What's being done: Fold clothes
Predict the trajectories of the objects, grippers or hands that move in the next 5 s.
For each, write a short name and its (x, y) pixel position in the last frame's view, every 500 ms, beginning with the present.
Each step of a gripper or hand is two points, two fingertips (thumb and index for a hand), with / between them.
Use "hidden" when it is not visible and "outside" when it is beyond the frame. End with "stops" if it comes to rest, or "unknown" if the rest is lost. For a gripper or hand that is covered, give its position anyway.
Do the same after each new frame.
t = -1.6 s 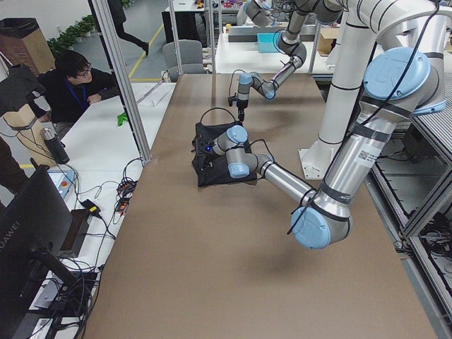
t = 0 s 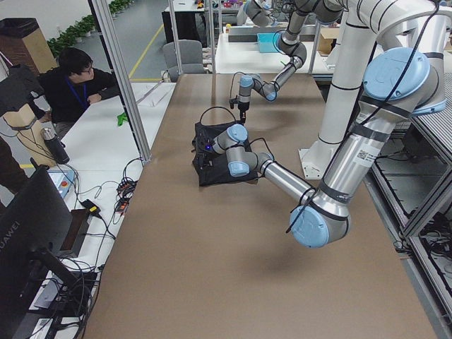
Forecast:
black garment: (224, 153) (224, 153) (227, 153) (234, 154) (241, 154) stops
left gripper: (202, 169)/(200, 164) (201, 169)/(199, 165) (200, 169)/(199, 165) (200, 169)/(199, 166) (199, 169)/(198, 166) (207, 172)/(205, 169) (223, 177)/(221, 174) (239, 183)/(237, 179) (246, 188)/(243, 183) (247, 192)/(243, 187) (247, 194)/(243, 190)
right gripper: (243, 123)/(243, 121) (246, 122)/(246, 120) (253, 122)/(253, 120) (267, 125)/(266, 123) (280, 128)/(280, 126) (281, 128)/(280, 125) (267, 122)/(266, 120) (253, 117)/(253, 114) (246, 115)/(247, 112) stops
hand on the left: (49, 115)/(51, 120) (48, 114)/(50, 118) (48, 113)/(50, 117) (48, 114)/(50, 118) (48, 114)/(50, 119) (54, 112)/(56, 116) (68, 105)/(70, 110) (81, 99)/(83, 103) (88, 98)/(91, 102) (91, 100)/(95, 104) (94, 102)/(99, 105)
hand on the right: (88, 99)/(90, 104) (88, 99)/(90, 104) (88, 99)/(90, 104) (88, 99)/(90, 104) (88, 99)/(90, 104) (87, 100)/(89, 105) (86, 103)/(85, 109) (84, 106)/(81, 112) (86, 106)/(82, 112) (90, 105)/(86, 110) (93, 104)/(90, 109)

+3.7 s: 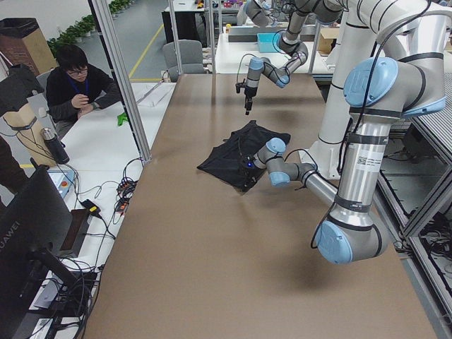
black garment: (244, 155) (244, 155) (244, 155) (244, 155) (244, 155) (242, 156) (235, 158) (227, 159) (219, 161) stops
left gripper: (246, 186)/(244, 181) (247, 190)/(243, 185) (248, 193)/(243, 188) (246, 193)/(243, 189) (241, 191)/(240, 189) (233, 191)/(232, 189) (218, 185)/(216, 182) (200, 176)/(198, 174) (182, 168)/(181, 166) (177, 168)/(175, 161) (174, 169)/(171, 155)
right gripper: (247, 115)/(247, 112) (246, 115)/(246, 112) (245, 115)/(245, 112) (244, 115)/(245, 112) (244, 115)/(245, 112) (243, 116)/(244, 113) (244, 116)/(244, 113) (244, 116)/(245, 113) (245, 116)/(246, 113) (249, 120)/(247, 115) (253, 124)/(248, 117)
hand on the left: (86, 97)/(88, 100) (89, 99)/(93, 102) (93, 101)/(97, 104) stops
hand on the right: (83, 107)/(79, 113) (87, 105)/(84, 111) (91, 104)/(88, 109) stops

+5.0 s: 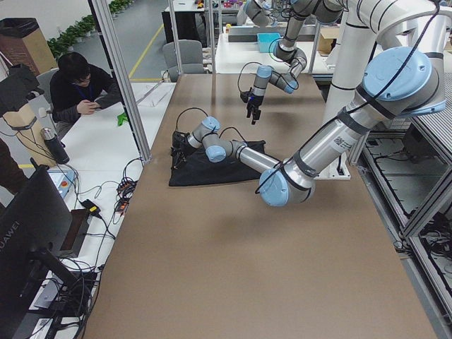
black garment: (218, 162) (218, 162) (218, 162) (218, 162) (218, 162) (218, 162) (218, 162) (218, 162) (221, 161) (226, 159) (230, 157)
left gripper: (174, 169)/(171, 155) (175, 172)/(172, 158) (176, 175)/(173, 161) (176, 176)/(173, 162) (176, 176)/(172, 162) (175, 176)/(172, 162) (175, 176)/(172, 162) (175, 176)/(172, 162) (174, 176)/(172, 162) stops
right gripper: (253, 124)/(248, 117) (258, 132)/(252, 124) (264, 140)/(257, 131) (266, 143)/(258, 134) (265, 143)/(257, 135) (266, 144)/(259, 137) (266, 143)/(260, 138) (264, 141)/(262, 138) (264, 137)/(263, 136) (265, 132)/(264, 131) (264, 128)/(263, 127)

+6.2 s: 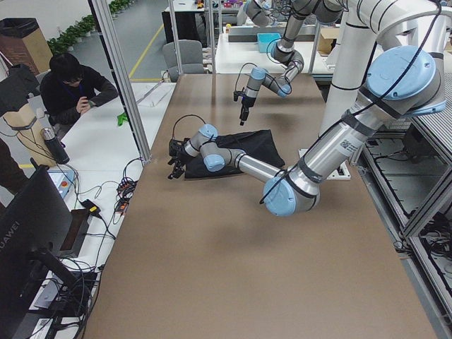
right gripper: (242, 125)/(241, 121) (227, 130)/(226, 126) (212, 135)/(211, 130) (200, 139)/(198, 134) (198, 141)/(197, 135) (196, 140)/(195, 135) (194, 139)/(193, 135) (192, 137)/(192, 135) (194, 133)/(193, 131) (200, 132)/(199, 128) (212, 134)/(211, 129)

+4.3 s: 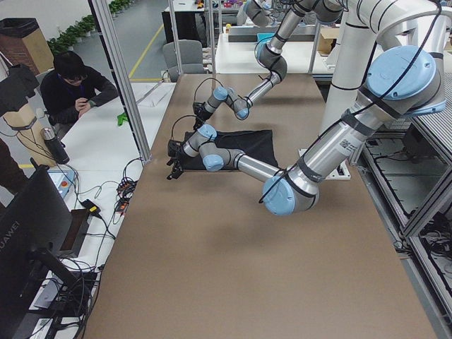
right gripper: (195, 131)/(194, 128) (207, 133)/(206, 129) (219, 135)/(217, 130) (225, 135)/(224, 130) (228, 135)/(227, 130) (227, 134)/(226, 131) (226, 134)/(225, 131) (226, 133)/(225, 131) (226, 132)/(225, 130) stops

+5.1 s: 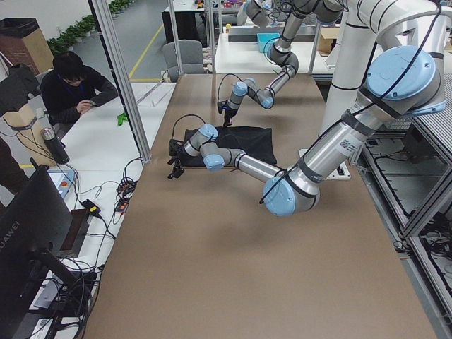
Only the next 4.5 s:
right gripper: (225, 128)/(225, 126) (230, 130)/(228, 127) (233, 131)/(232, 127) (236, 128)/(235, 125) (239, 126)/(238, 123) (234, 126)/(233, 122) (225, 126)/(225, 123) (217, 127)/(217, 123) stops

